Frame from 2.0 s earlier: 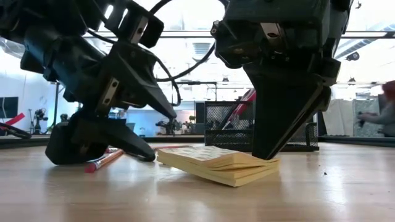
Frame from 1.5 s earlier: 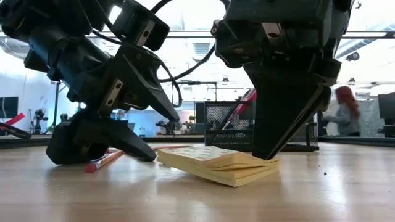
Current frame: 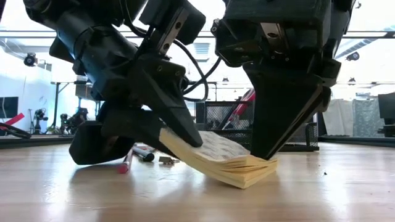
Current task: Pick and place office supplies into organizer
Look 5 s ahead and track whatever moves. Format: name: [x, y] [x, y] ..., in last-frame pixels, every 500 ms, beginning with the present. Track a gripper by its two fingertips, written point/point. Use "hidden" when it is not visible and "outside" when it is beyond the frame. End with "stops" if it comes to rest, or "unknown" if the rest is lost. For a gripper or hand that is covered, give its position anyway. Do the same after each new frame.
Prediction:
yellow sticky note pad: [219, 158] [226, 119] [236, 62] [258, 58] [279, 84] [279, 102] [274, 117] [276, 127] [281, 130] [284, 133] [285, 135]
robot's left gripper: [191, 154]/[197, 147] [195, 124]/[197, 122] [219, 47]/[220, 47] [242, 65]/[242, 66] [267, 74]/[267, 75] [263, 92]/[263, 94] [268, 107]/[268, 109] [259, 120]/[259, 123] [267, 124]/[269, 131] [269, 119]/[272, 123] [282, 98]/[287, 95]
robot's right gripper: [261, 163]/[264, 163] [268, 51]/[273, 55] [322, 19]/[326, 22] outside outside outside outside outside outside/[346, 3] outside/[346, 3] outside

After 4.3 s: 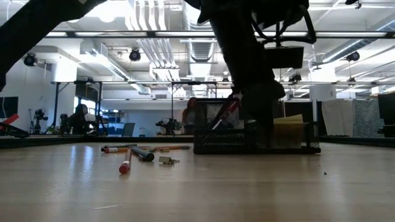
yellow sticky note pad: [284, 131] [285, 135] [285, 135] [285, 135] [288, 137] [295, 139] [301, 142] [306, 142] [310, 142] [314, 142] [309, 142]
black mesh desk organizer: [252, 130] [254, 130] [254, 130] [254, 130] [258, 130] [263, 130] [269, 130] [273, 130] [276, 130] stops
red-handled scissors: [231, 109] [235, 107] [235, 106] [235, 106] [238, 106] [244, 106] [249, 106] [253, 106] [258, 106] stops
robot's left gripper: [267, 124]/[269, 130] [281, 105]/[286, 102] [244, 78]/[247, 75] [176, 50]/[179, 41] [149, 57]/[151, 49] [147, 61]/[149, 53] stops
robot's right gripper: outside/[346, 3] outside/[346, 3] [343, 13]/[348, 18] [302, 79]/[308, 82] [283, 122]/[288, 124] [302, 143]/[307, 144] [301, 128]/[306, 129] [318, 150]/[323, 150] [330, 137]/[334, 135] [284, 96]/[288, 97] [229, 104]/[232, 105]

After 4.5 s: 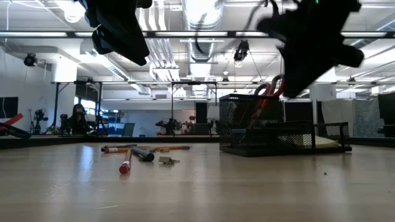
yellow sticky note pad: [314, 142] [309, 142] [305, 142] [302, 141] stops
black binder clip: [108, 147] [108, 147] [108, 147] [108, 147] [108, 147] [108, 147] [108, 147] [108, 147] [107, 147] [116, 141] [157, 101]
robot's left gripper: [146, 63]/[149, 56] [146, 63]/[148, 55] [144, 64]/[146, 57] [128, 88]/[136, 85] [113, 101]/[108, 99] [110, 122]/[101, 123] [110, 136]/[102, 136] [112, 144]/[104, 145] [110, 149]/[102, 151] [108, 150]/[107, 150] [162, 96]/[162, 96]
robot's right gripper: [284, 96]/[288, 97] [229, 104]/[232, 105] [222, 62]/[226, 64] [319, 31]/[328, 35] outside outside outside outside outside outside outside

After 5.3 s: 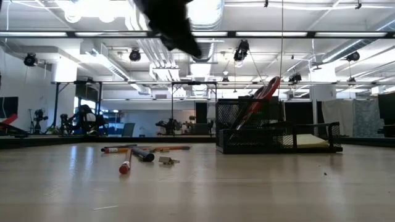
black binder clip: [199, 55] [226, 89] [254, 123] hidden hidden hidden hidden hidden hidden hidden hidden
robot's left gripper: [203, 58]/[203, 57] [258, 106]/[259, 106] [251, 123]/[254, 125] [237, 87]/[243, 84] [172, 118]/[168, 117] [183, 126]/[191, 124] [181, 149]/[190, 149] [180, 148]/[188, 148] [184, 147]/[190, 148] [180, 149]/[186, 150] [182, 150]/[185, 151]

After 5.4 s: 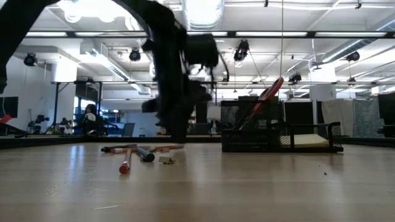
gold binder clip: [167, 160] [167, 160] [167, 160] [167, 160] [167, 160] [167, 160] [167, 160] [167, 160] [168, 160] [175, 155] [207, 131]
black binder clip: [180, 142] [226, 96] [249, 115] hidden hidden hidden hidden hidden hidden hidden hidden
robot's left gripper: [182, 140]/[184, 140] [238, 80]/[240, 77] [234, 126]/[241, 124] [219, 96]/[232, 88] [147, 108]/[159, 103] [157, 151]/[174, 148] [162, 158]/[179, 157] [156, 160]/[173, 160] [152, 175]/[169, 176] [164, 165]/[168, 165] [257, 72]/[260, 70]

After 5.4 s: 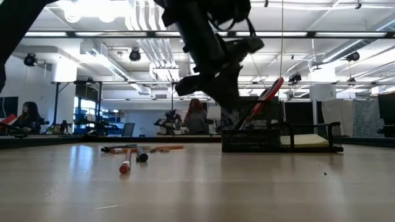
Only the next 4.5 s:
black binder clip: [105, 149] [105, 149] [105, 149] [105, 149] [105, 149] [108, 147] [123, 133] [138, 120] [172, 114] [234, 120]
robot's left gripper: [235, 110]/[238, 109] [231, 129]/[243, 125] [168, 110]/[177, 110] [120, 123]/[125, 126] [101, 137]/[110, 135] [109, 147]/[117, 148] [109, 153]/[116, 155] [114, 147]/[116, 147] [201, 82]/[202, 80] [243, 114]/[246, 112]

